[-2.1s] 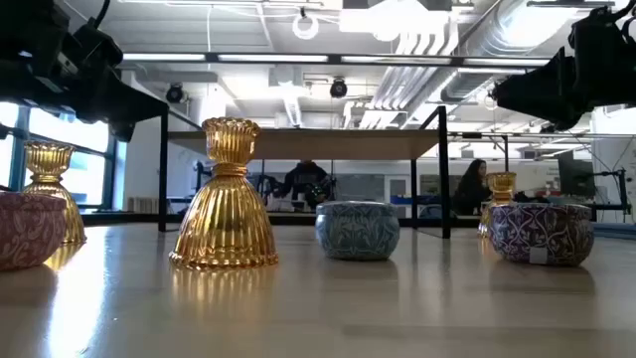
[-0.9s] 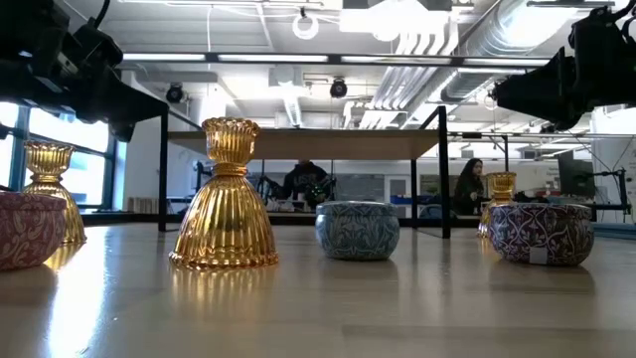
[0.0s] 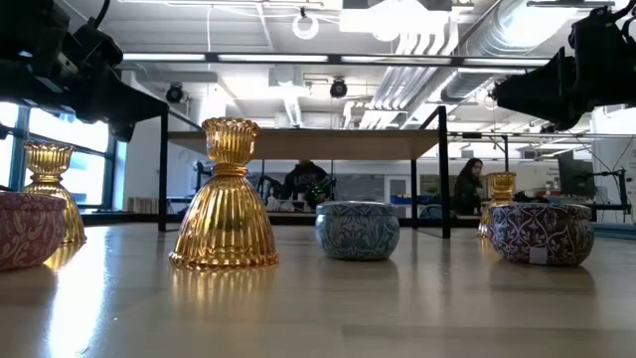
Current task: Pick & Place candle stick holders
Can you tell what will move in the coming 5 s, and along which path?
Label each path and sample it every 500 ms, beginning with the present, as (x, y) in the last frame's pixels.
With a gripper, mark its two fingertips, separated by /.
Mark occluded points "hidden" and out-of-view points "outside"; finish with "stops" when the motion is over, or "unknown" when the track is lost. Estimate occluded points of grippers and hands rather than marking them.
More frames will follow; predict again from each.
robot's left gripper: (167, 110)/(166, 110) (167, 110)/(166, 110) (169, 111)/(168, 110) (168, 111)/(167, 110) (170, 95)/(168, 92) (180, 107)/(175, 91) (181, 67)/(158, 38) stops
robot's right gripper: (494, 94)/(495, 104) (494, 94)/(495, 104) (494, 80)/(495, 96) (494, 80)/(498, 94) (494, 83)/(500, 97) (494, 84)/(500, 97) (495, 66)/(496, 82) (506, 33)/(496, 53) (494, 35)/(494, 44) (491, 24)/(490, 36) (514, 32)/(526, 52)

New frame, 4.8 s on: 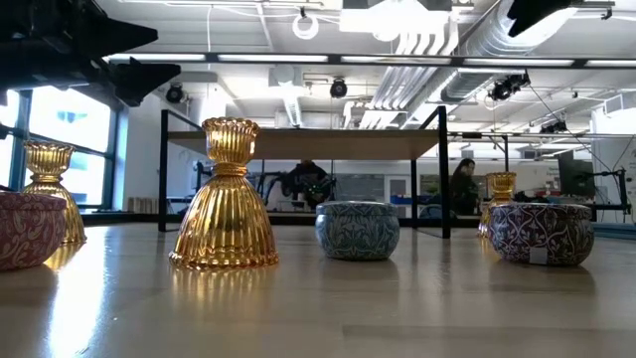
robot's left gripper: (181, 68)/(159, 36) (181, 69)/(160, 37) (181, 69)/(160, 38) (182, 78)/(161, 49) (182, 85)/(167, 60) (182, 85)/(167, 59) (182, 85)/(167, 59) (182, 89)/(167, 65) stops
robot's right gripper: (508, 23)/(509, 39) (509, 67)/(527, 83) (498, 109)/(500, 121) (507, 150)/(497, 157) (510, 166)/(495, 170) (505, 164)/(490, 170) (507, 183)/(491, 186) (507, 188)/(493, 191) (506, 188)/(495, 191) (519, 206)/(507, 206) (495, 198)/(487, 197)

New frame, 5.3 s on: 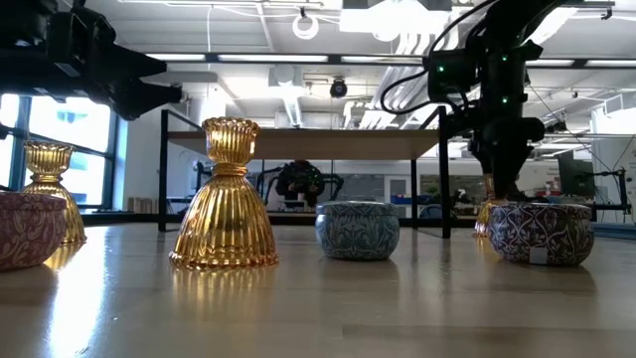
gold ribbed candlestick holder: (497, 205) (497, 205) (492, 165) (486, 125) (481, 86) (437, 58) (396, 91) (392, 112) stops
robot's left gripper: (182, 92)/(167, 68) (182, 92)/(167, 68) (182, 94)/(166, 70) (182, 94)/(166, 70) (182, 93)/(166, 70) (182, 92)/(164, 68) (182, 93)/(164, 69) (181, 102)/(163, 81) (179, 110)/(161, 91) (179, 109)/(158, 88) (178, 107)/(153, 85)
robot's right gripper: (499, 198)/(492, 197) (496, 198)/(491, 197) (496, 198)/(492, 197) (506, 160)/(503, 160) (481, 73)/(480, 76) (437, 47)/(437, 50) (396, 79)/(397, 83) (390, 106)/(391, 110) stops

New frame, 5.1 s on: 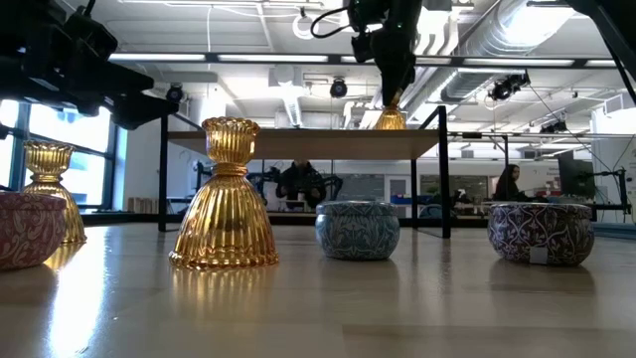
robot's right gripper: (387, 107)/(390, 112) (388, 108)/(391, 112) (387, 108)/(391, 112) (386, 109)/(392, 112) (382, 108)/(387, 112) (377, 99)/(382, 102) (366, 24)/(366, 35) outside (459, 43)/(445, 63) (474, 55)/(465, 85) (457, 55)/(466, 84)

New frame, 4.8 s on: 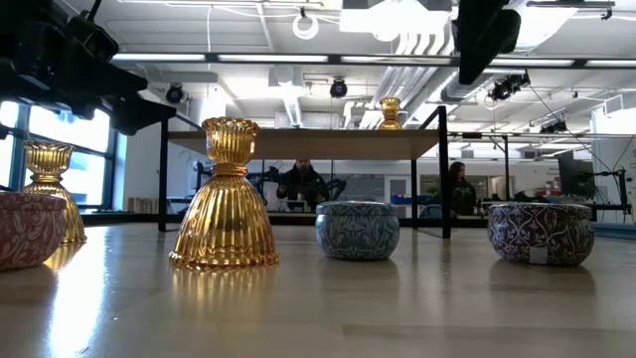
robot's right gripper: (465, 52)/(467, 82) (467, 63)/(477, 87) (502, 81)/(510, 108) (507, 77)/(510, 118) (533, 111)/(531, 140) (532, 115)/(533, 138) (535, 115)/(540, 135) (552, 177)/(555, 198) (524, 183)/(530, 198) (535, 222)/(549, 231) (528, 230)/(541, 243)

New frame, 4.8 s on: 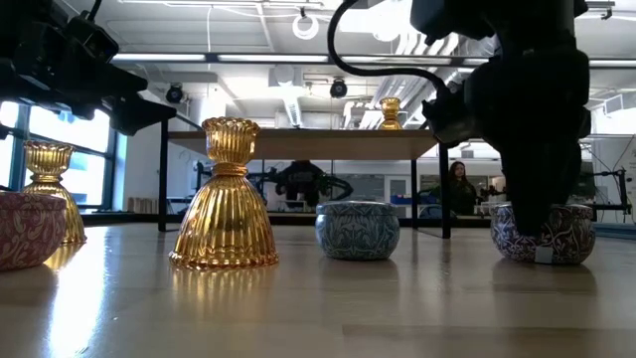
purple patterned candle tin: (543, 234) (543, 234) (537, 232) (554, 230) (503, 141) hidden (375, 2) (373, 36) (379, 71) (388, 95) (392, 106)
robot's right gripper: (529, 230)/(541, 243) (528, 230)/(539, 242) (521, 229)/(528, 240) (541, 224)/(541, 237) (487, 121)/(494, 159) outside outside (358, 32)/(372, 52) (372, 68)/(389, 84) (369, 95)/(389, 108) (378, 103)/(398, 114)

